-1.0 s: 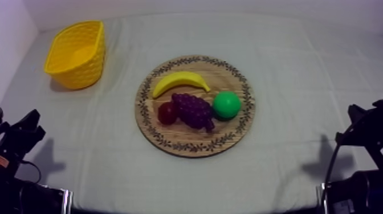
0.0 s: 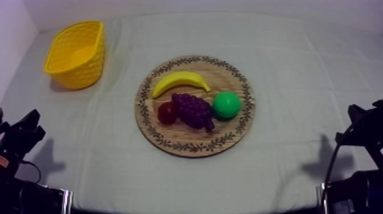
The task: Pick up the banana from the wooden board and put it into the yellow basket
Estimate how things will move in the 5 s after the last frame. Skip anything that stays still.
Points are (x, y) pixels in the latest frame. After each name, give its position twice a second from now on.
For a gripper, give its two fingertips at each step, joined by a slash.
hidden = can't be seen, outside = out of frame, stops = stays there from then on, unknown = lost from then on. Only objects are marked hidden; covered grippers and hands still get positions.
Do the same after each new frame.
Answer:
robot's left gripper: (38, 113)/(38, 113) (37, 114)/(37, 114) (34, 106)/(34, 106) (22, 58)/(22, 58) outside (132, 3)/(132, 3) (153, 38)/(153, 38) (151, 65)/(152, 65) (144, 55)/(161, 79) (149, 57)/(166, 80) (160, 64)/(173, 84)

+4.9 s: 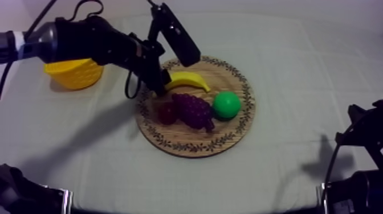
yellow toy banana: (181, 81) (181, 82) (181, 83) (176, 78) (132, 61) (88, 44) (69, 42) (68, 49) (76, 56) (81, 57) (81, 57)
robot's left gripper: (157, 63)/(171, 84) (166, 70)/(178, 88) (170, 74)/(182, 90) (173, 81)/(182, 90) (156, 38)/(165, 46) (87, 20)/(97, 25) (64, 45)/(73, 47) (67, 51)/(77, 53) (68, 51)/(80, 53) (72, 39)/(73, 39) (47, 70)/(47, 70)

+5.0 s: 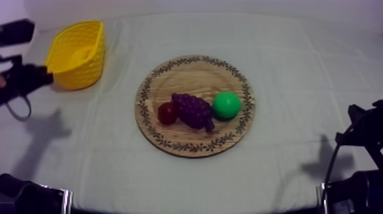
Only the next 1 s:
robot's left gripper: (47, 70)/(47, 70) (41, 114)/(41, 114) (42, 117)/(42, 117)

